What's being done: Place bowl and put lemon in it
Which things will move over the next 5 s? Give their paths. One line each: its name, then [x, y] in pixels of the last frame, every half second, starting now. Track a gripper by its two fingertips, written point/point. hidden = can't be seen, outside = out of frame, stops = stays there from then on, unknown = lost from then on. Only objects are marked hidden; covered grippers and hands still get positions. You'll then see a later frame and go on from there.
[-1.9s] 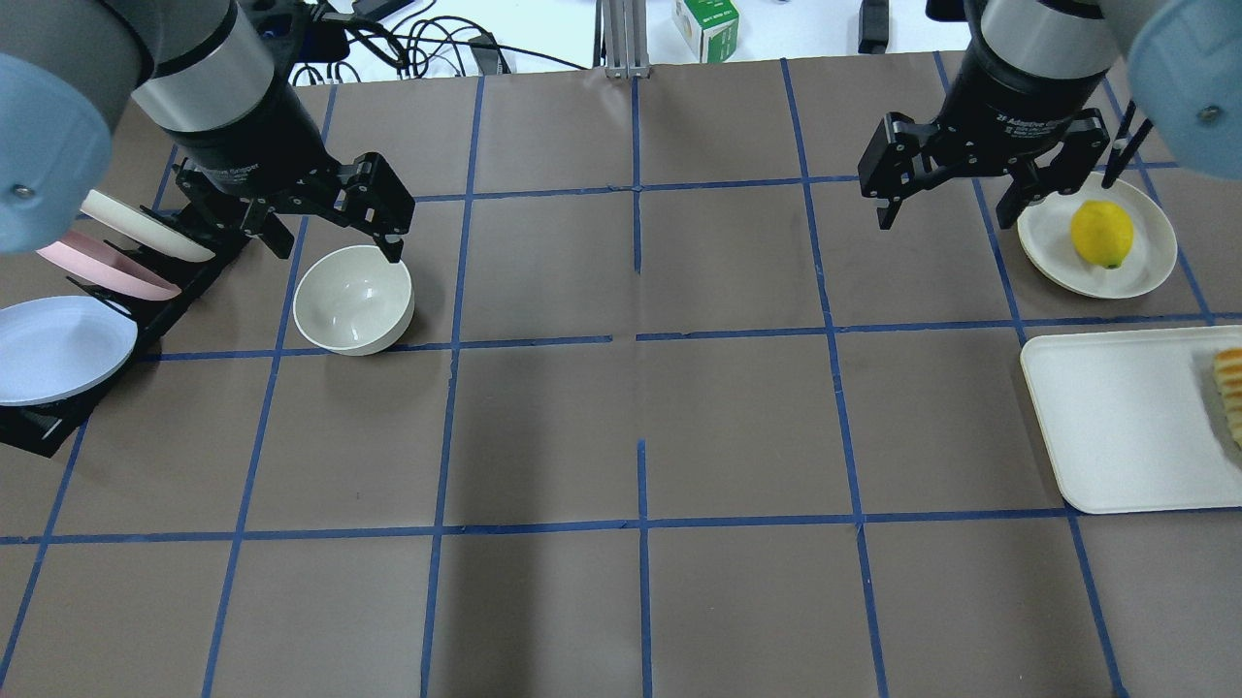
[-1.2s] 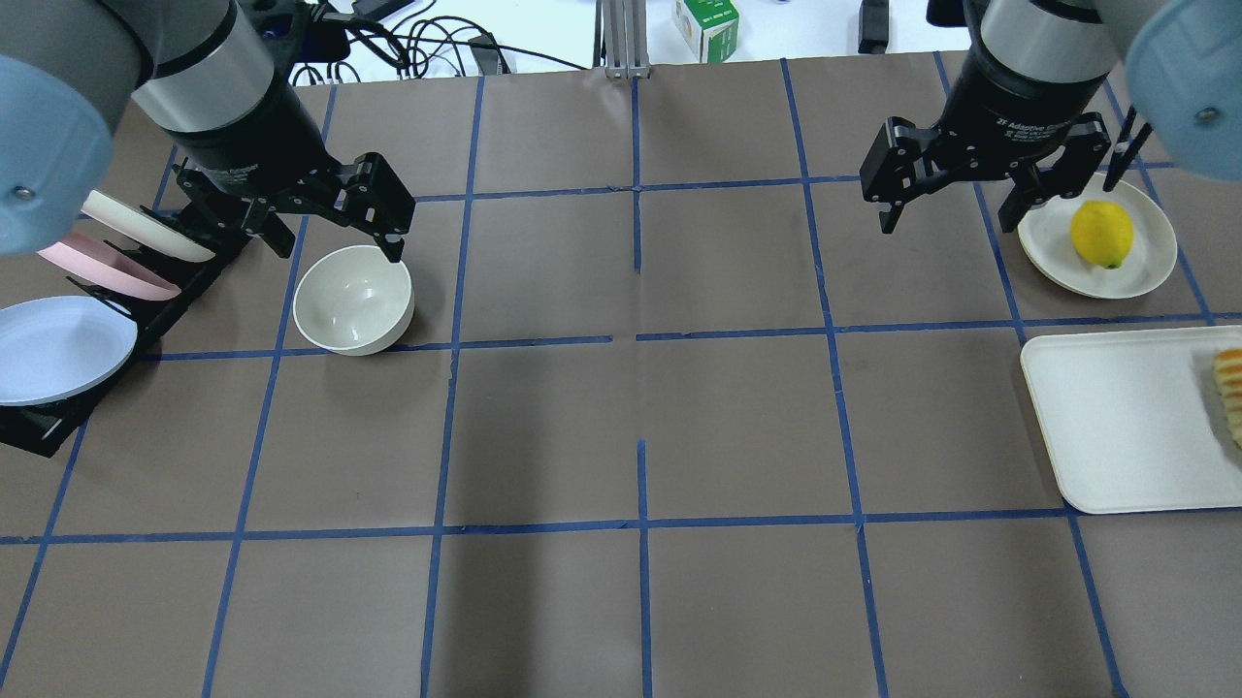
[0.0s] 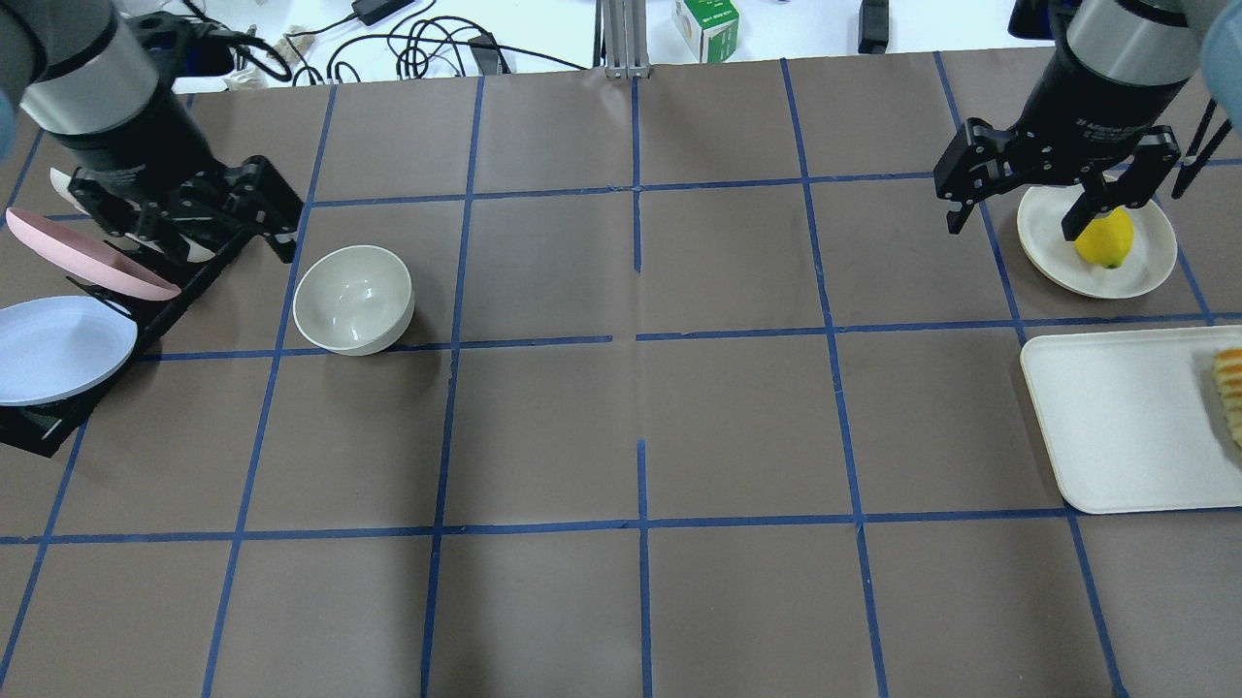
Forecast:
white bowl: [353, 301] [353, 301] [353, 301] [353, 301] [353, 301] [353, 308] [353, 308] [355, 283] [408, 272] [559, 284] [646, 308]
yellow lemon: [1100, 233] [1100, 233] [1100, 233] [1100, 233] [1100, 233] [1100, 233] [1100, 233] [1100, 233] [1117, 220] [1127, 205] [1085, 191]
robot's left gripper: [175, 260]/[270, 255] [171, 255]/[255, 244] [242, 289]/[311, 279] [273, 318]/[337, 308] [298, 328]/[330, 323] [313, 325]/[313, 325] [312, 324]/[312, 324] [307, 300]/[307, 300] [346, 278]/[346, 278] [515, 303]/[515, 303] [599, 331]/[599, 331]
robot's right gripper: [955, 227]/[1061, 234] [958, 226]/[1063, 231] [1016, 224]/[1119, 224] [1089, 208]/[1185, 205] [1117, 207]/[1201, 204] [1091, 216]/[1167, 215] [1076, 230]/[1148, 230] [1077, 236]/[1128, 238] [1095, 221]/[1147, 223] [1102, 208]/[1158, 209] [1064, 193]/[1121, 193]

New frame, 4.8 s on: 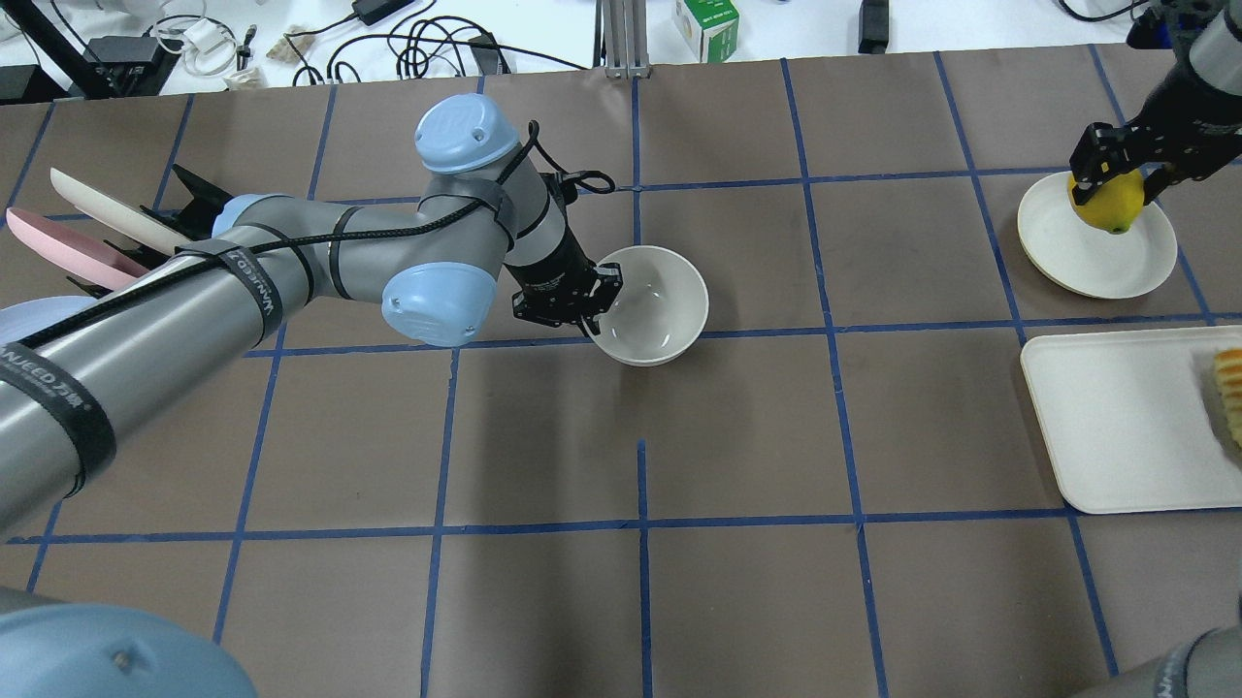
yellow lemon: [1108, 196] [1034, 182] [939, 184] [857, 195] [759, 227] [670, 269] [645, 298] [647, 314] [639, 324] [626, 331] [638, 328]
robot's left gripper: [590, 326]/[590, 326] [595, 338]/[595, 338] [553, 324]/[599, 313] [512, 268]/[592, 249] [445, 267]/[542, 255] [320, 243]/[419, 237] [264, 253]/[365, 249] [267, 260]/[368, 256] stops
robot's right gripper: [1081, 198]/[1138, 198] [1008, 182]/[1064, 181] [906, 181]/[961, 181] [816, 197]/[870, 202] [713, 231]/[766, 237] [634, 269]/[684, 276] [622, 297]/[670, 303] [625, 314]/[673, 320] [626, 317]/[677, 323] [630, 290]/[703, 297] [732, 244]/[817, 251]

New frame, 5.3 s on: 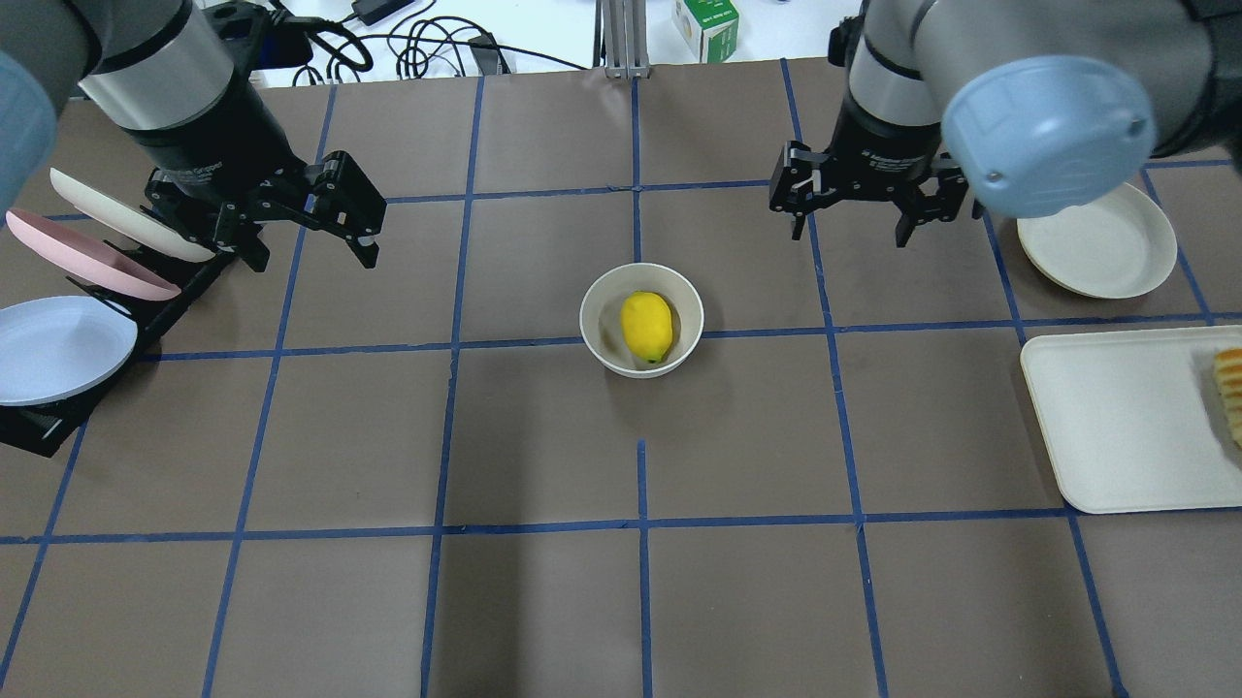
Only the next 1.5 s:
robot's right gripper: [798, 234]/[893, 241] [853, 241]/[958, 245] [845, 250]/[950, 252] [889, 237]/[997, 244]

